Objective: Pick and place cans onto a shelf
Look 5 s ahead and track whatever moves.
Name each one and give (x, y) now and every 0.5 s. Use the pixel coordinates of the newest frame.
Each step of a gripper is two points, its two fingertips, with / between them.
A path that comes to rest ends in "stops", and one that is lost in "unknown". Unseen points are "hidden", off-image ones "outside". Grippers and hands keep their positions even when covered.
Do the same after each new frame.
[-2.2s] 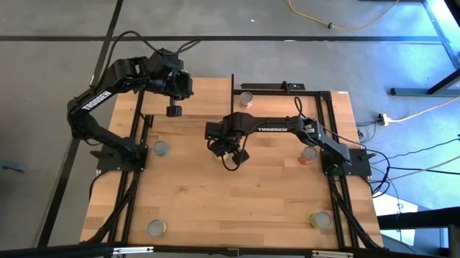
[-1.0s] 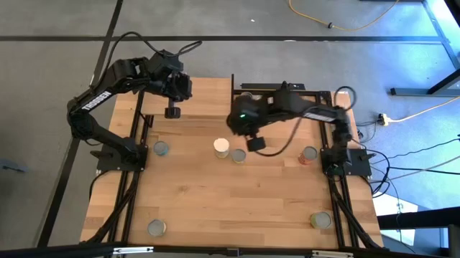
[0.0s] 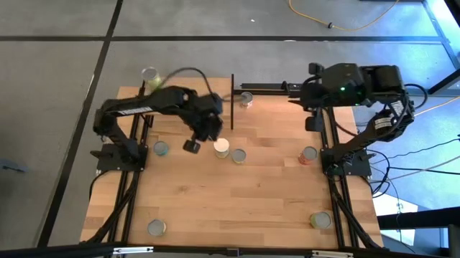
robot's left gripper: (213, 138)/(212, 141) (223, 151)/(222, 153) (225, 150)/(224, 152) (223, 152)/(222, 154) (223, 150)/(223, 153) (223, 149)/(223, 149) (219, 152)/(219, 152) (219, 134)/(219, 134) (218, 110)/(218, 110) (209, 91)/(209, 91) (203, 97)/(203, 97)

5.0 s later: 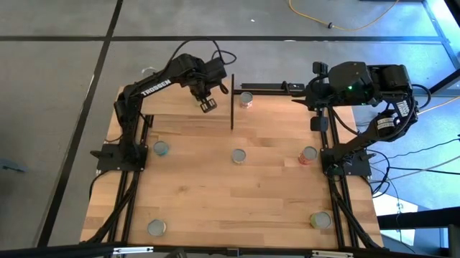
pale yellow labelled can: hidden hidden (198, 97) (198, 97) hidden hidden (191, 84) (189, 83) (184, 82) (180, 80) (179, 79)
robot's left gripper: (203, 97)/(203, 97) (203, 95)/(204, 97) (213, 102)/(214, 102) (205, 104)/(205, 104) (199, 97)/(199, 97) (195, 91)/(195, 91) (205, 84)/(205, 84) (200, 78)/(200, 78) (193, 78)/(193, 78) (186, 78)/(186, 78) (184, 77)/(184, 77)

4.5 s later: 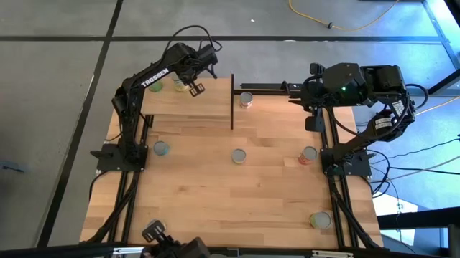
robot's left gripper: (186, 78)/(186, 78) (184, 77)/(184, 77) (199, 89)/(199, 89) (216, 114)/(216, 114) (198, 133)/(198, 133) (182, 159)/(183, 161) (175, 168)/(176, 171) (185, 167)/(185, 170) (187, 161)/(188, 164) stops
robot's right gripper: (289, 102)/(289, 99) (289, 102)/(289, 99) (289, 102)/(289, 99) (300, 111)/(300, 108) (314, 130)/(314, 129) (312, 133)/(312, 127) (311, 150)/(312, 144) (305, 158)/(307, 154) (306, 161)/(310, 157) (306, 161)/(310, 157) (307, 156)/(308, 155)

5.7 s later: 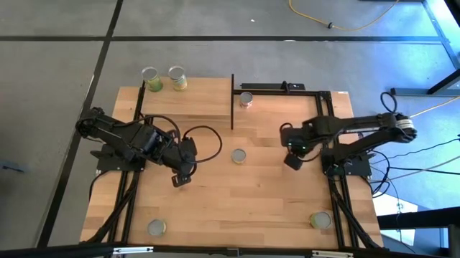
robot's left gripper: (187, 160)/(188, 163) (187, 159)/(188, 161) (181, 149)/(182, 152) (180, 149)/(181, 152) (180, 151)/(181, 153) (185, 154)/(185, 157) (222, 171)/(222, 174) (239, 177)/(239, 179) (240, 176)/(240, 178) (245, 179)/(244, 182) (240, 178)/(240, 181)
robot's right gripper: (294, 153)/(294, 153) (269, 154)/(269, 154) (247, 172)/(247, 172) (244, 182)/(244, 181) (245, 184)/(245, 180) (246, 180)/(245, 176) (282, 158)/(280, 154) (310, 138)/(309, 133) stops

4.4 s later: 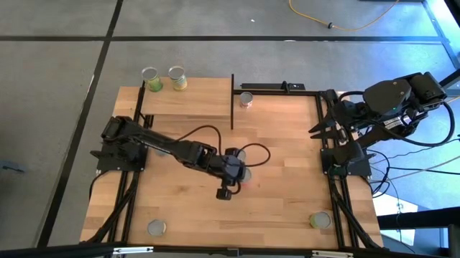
robot's left gripper: (243, 178)/(242, 181) (241, 178)/(240, 181) (240, 178)/(239, 181) (242, 178)/(241, 181) (240, 179)/(239, 180) (242, 178)/(242, 179) (240, 153)/(240, 153) (217, 122)/(217, 122) (198, 102)/(198, 102) (168, 103)/(169, 103) (158, 101)/(159, 101)

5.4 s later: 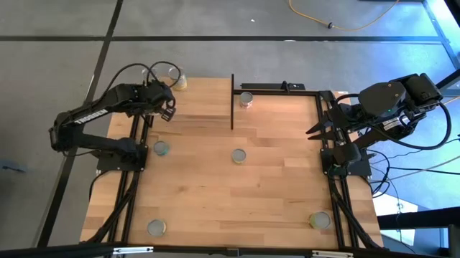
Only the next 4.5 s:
robot's left gripper: (159, 101)/(159, 101) (163, 98)/(163, 98) (162, 97)/(163, 99) (161, 97)/(163, 98) (162, 90)/(164, 91) (184, 101)/(185, 103) (191, 113)/(192, 116) (192, 117)/(193, 119) stops
robot's right gripper: (308, 139)/(306, 135) (308, 139)/(306, 135) (308, 139)/(306, 135) (308, 139)/(306, 135) (308, 139)/(306, 135) (309, 144)/(307, 140) (323, 171)/(322, 167) (329, 197)/(327, 193) (322, 210)/(321, 207) (322, 214)/(321, 211)

